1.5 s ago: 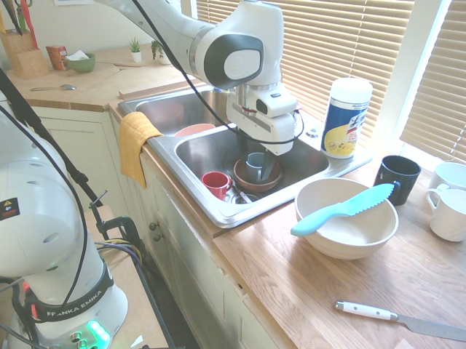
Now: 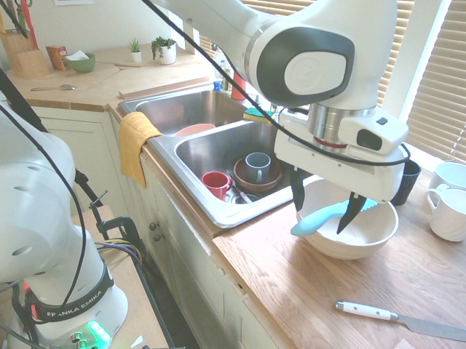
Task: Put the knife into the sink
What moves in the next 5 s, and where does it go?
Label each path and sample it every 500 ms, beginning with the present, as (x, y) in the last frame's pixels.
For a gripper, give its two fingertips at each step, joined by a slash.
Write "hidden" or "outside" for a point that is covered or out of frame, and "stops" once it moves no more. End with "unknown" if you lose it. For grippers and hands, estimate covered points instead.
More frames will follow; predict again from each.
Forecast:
light blue plastic knife: (343, 209) (343, 209) (343, 209) (343, 207) (343, 204) (330, 159) (292, 141) (255, 146) (259, 167) (261, 185) (261, 196)
gripper: (339, 225)/(300, 205) (351, 228)/(314, 207) (349, 223)/(319, 205) (343, 219)/(325, 209) (341, 212)/(334, 208) (334, 168)/(327, 165) (285, 141)/(279, 140) (251, 165)/(247, 163) (256, 179)/(253, 177) (259, 189)/(256, 187) (259, 198)/(256, 196)

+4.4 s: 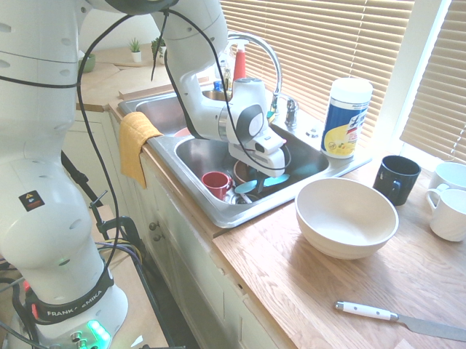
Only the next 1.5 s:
light blue plastic knife: (261, 183) (261, 194) hidden hidden
gripper: (259, 186)/(256, 184) (258, 197)/(255, 195) (262, 200)/(253, 194) (263, 181)/(247, 171)

